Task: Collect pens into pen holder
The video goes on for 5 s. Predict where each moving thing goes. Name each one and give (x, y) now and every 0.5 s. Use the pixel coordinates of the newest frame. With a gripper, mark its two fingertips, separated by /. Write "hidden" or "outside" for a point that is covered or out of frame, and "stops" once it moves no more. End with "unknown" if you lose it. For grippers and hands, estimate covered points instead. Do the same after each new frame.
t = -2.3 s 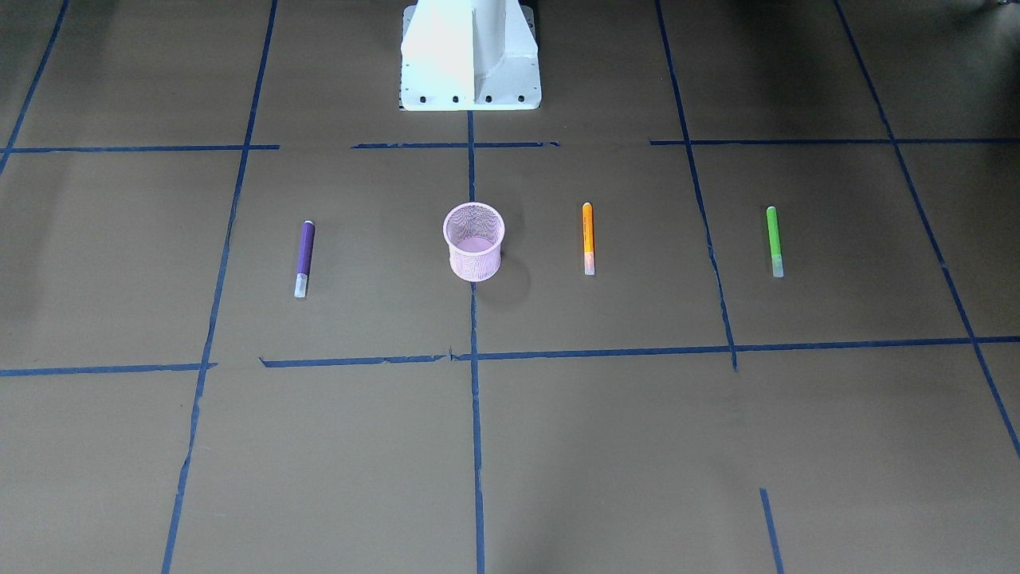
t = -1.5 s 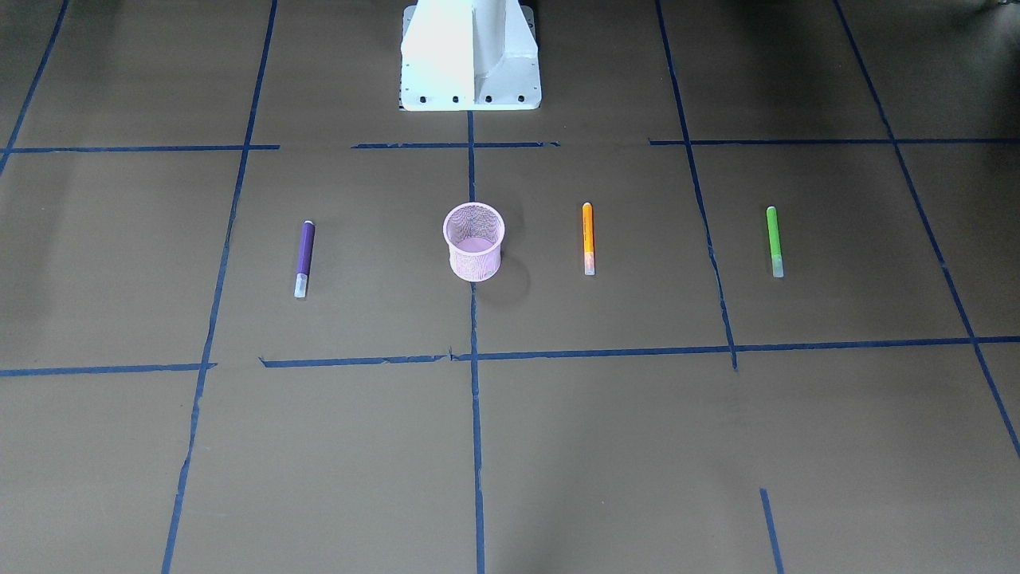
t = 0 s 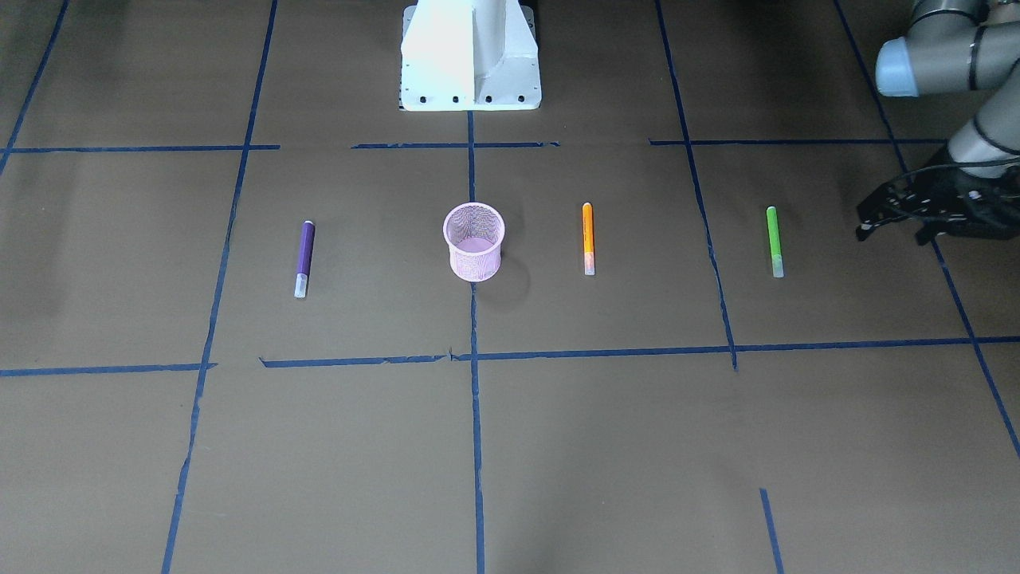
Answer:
green highlighter: (775, 241) (775, 241) (775, 241) (764, 246) (729, 264) (694, 282) (621, 268) (547, 253) (473, 238) stops
robot's left gripper: (916, 242)/(860, 238) (825, 254)/(775, 250) (791, 256)/(759, 253) (781, 256)/(767, 254) (778, 272)/(769, 271) (701, 299)/(690, 297) (548, 282)/(537, 277) (471, 259)/(460, 255) (466, 257)/(454, 253) (480, 252)/(438, 235) (550, 227)/(488, 209)

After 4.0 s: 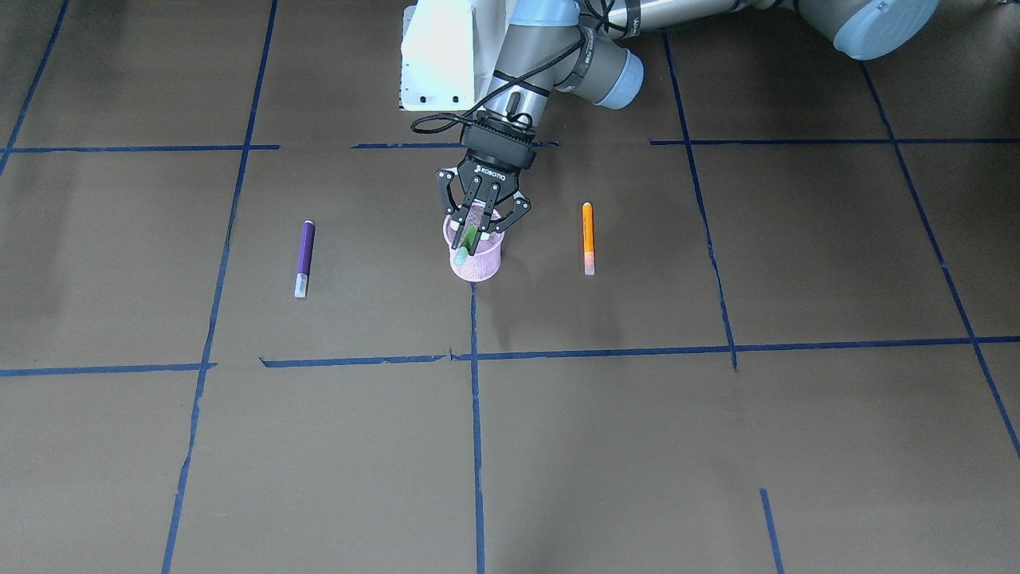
robot's left gripper: (466, 257)/(454, 252) (482, 251)/(438, 234) (555, 226)/(493, 208) (655, 210)/(592, 194) (667, 208)/(604, 191) (667, 204)/(603, 186) (666, 203)/(603, 186) (666, 203)/(602, 186) (666, 205)/(603, 188) (666, 210)/(603, 195) (668, 218)/(605, 206)
robot's right gripper: outside outside outside outside outside outside outside outside outside outside (82, 308)/(67, 314)

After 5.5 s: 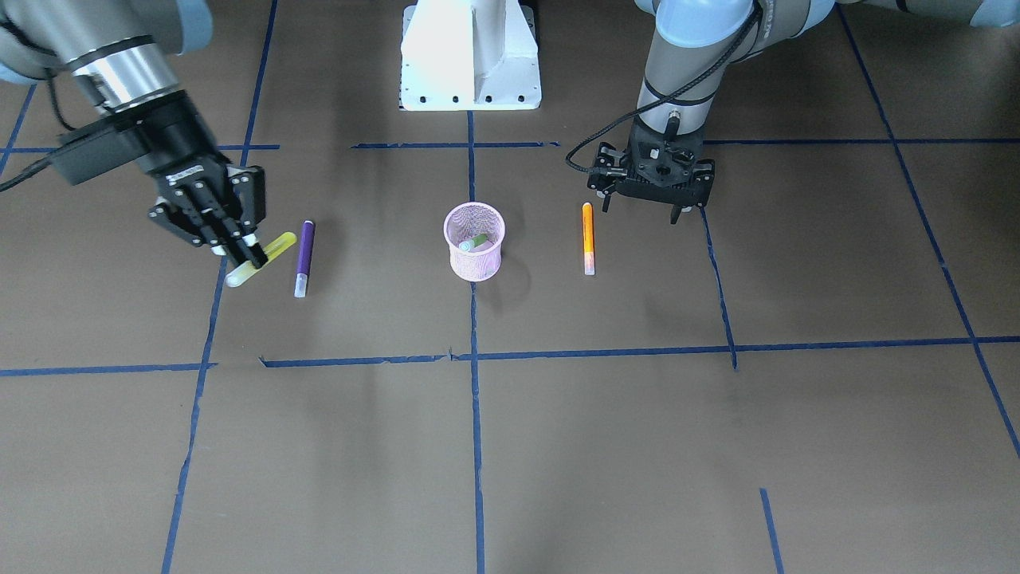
yellow highlighter: (261, 260) (335, 237) (408, 215) (438, 211) (446, 216) (453, 222) (461, 230) (468, 238) stops
robot's left gripper: (669, 221)/(607, 210) (671, 219)/(610, 210) (672, 221)/(610, 213) (669, 223)/(607, 215) (668, 222)/(607, 215) (668, 222)/(606, 214) (667, 222)/(606, 214) (661, 226)/(600, 219) (638, 243)/(583, 241) (624, 263)/(578, 262) (611, 268)/(574, 266)
robot's right gripper: (259, 268)/(246, 272) (381, 235)/(369, 238) (427, 210)/(416, 213) (444, 204)/(433, 206) (447, 213)/(436, 215) (455, 223)/(443, 225) (476, 220)/(437, 225) (461, 229)/(399, 234) (393, 251)/(326, 256) (325, 264)/(253, 275) (316, 265)/(245, 277)

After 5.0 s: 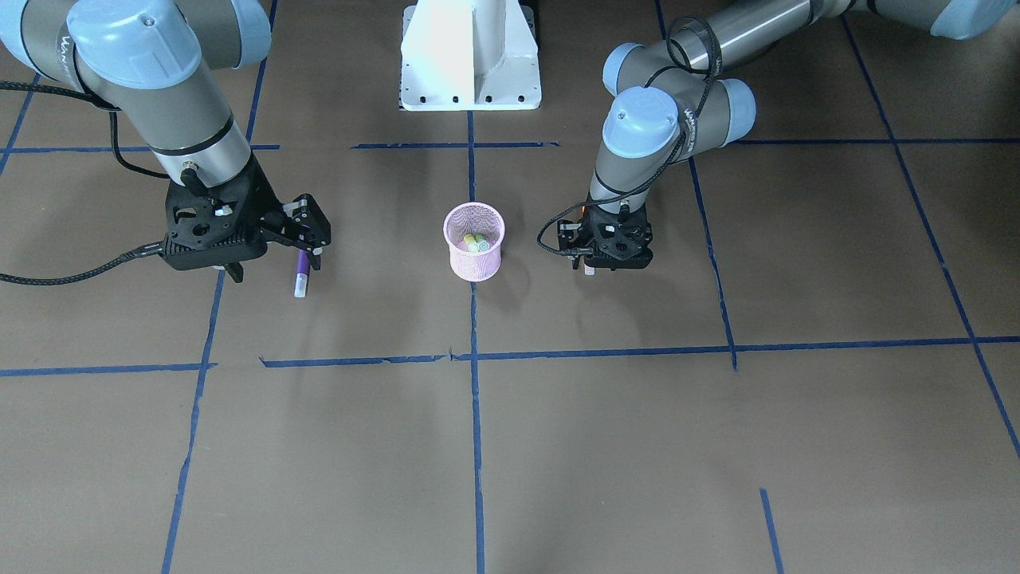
orange highlighter: (588, 238) (588, 238) (587, 238) (576, 234) (543, 224) (511, 214) (475, 217) (461, 225) (461, 231) stops
robot's left gripper: (610, 267)/(574, 266) (601, 263)/(572, 262) (592, 261)/(577, 260) (587, 258)/(577, 257) (566, 253)/(555, 251) (514, 238)/(502, 233) (466, 235)/(454, 230) (456, 249)/(445, 244) (459, 254)/(445, 247) (477, 249)/(424, 220) (514, 247)/(458, 214)

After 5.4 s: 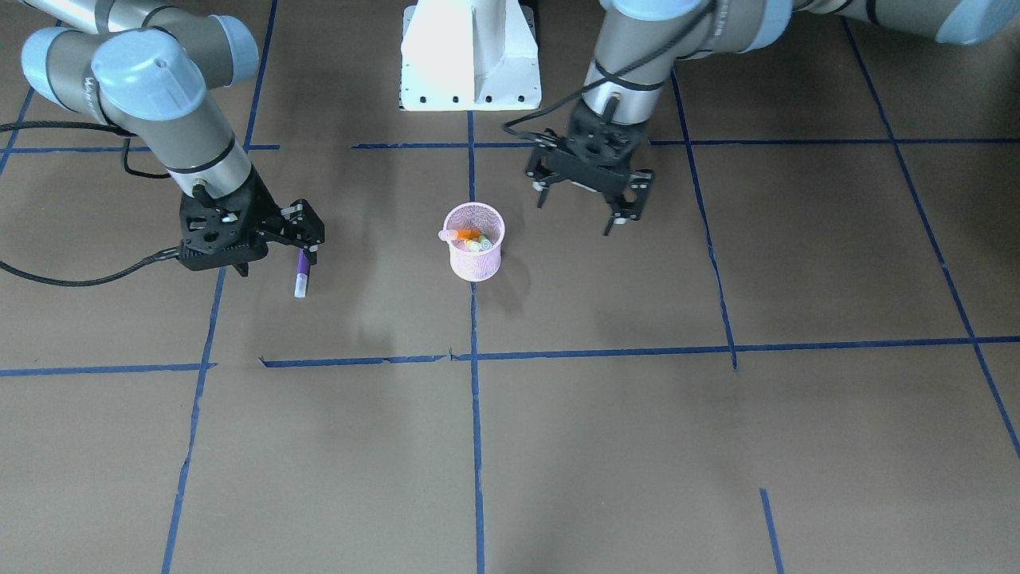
purple highlighter: (304, 258) (304, 258) (304, 258) (307, 262) (311, 267) (315, 273) (360, 262) (395, 247) (426, 228) (451, 218) (461, 227)
robot's left gripper: (602, 234)/(543, 209) (656, 226)/(595, 205) (657, 224)/(596, 203) (657, 225)/(596, 203) (657, 224)/(595, 203) (657, 227)/(597, 206) (664, 244)/(604, 227) (665, 253)/(607, 238) stops
robot's right gripper: (314, 261)/(251, 272) (317, 272)/(268, 276) (321, 271)/(275, 275) (320, 268)/(289, 271) (314, 268)/(303, 269) (323, 283)/(312, 284) (363, 275)/(352, 276) (423, 238)/(411, 240) (449, 217)/(437, 218) (454, 221)/(442, 222) (460, 225)/(447, 225)

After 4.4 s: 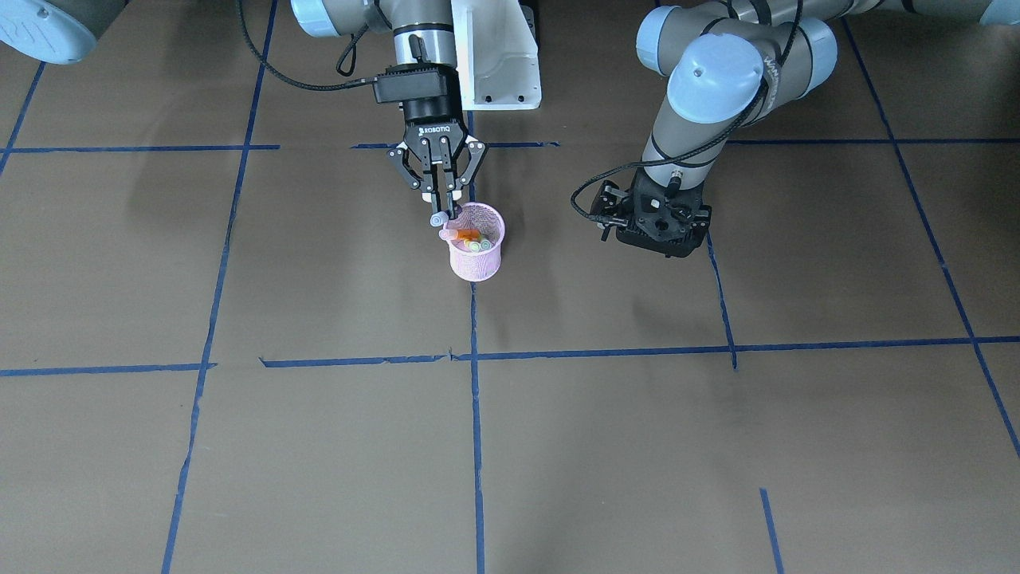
purple highlighter: (448, 215) (458, 225) (468, 234) stops
robot's left gripper: (663, 254)/(606, 239) (662, 255)/(604, 239) (661, 255)/(604, 239) (659, 253)/(601, 237) (670, 255)/(611, 238) (787, 275)/(721, 250) (1001, 264)/(930, 241) outside/(1010, 194) outside outside outside
robot's right gripper: (453, 219)/(442, 220) (457, 224)/(445, 225) (479, 220)/(441, 223) (487, 229)/(424, 233) (418, 260)/(352, 262) (239, 296)/(164, 311) outside outside outside outside outside

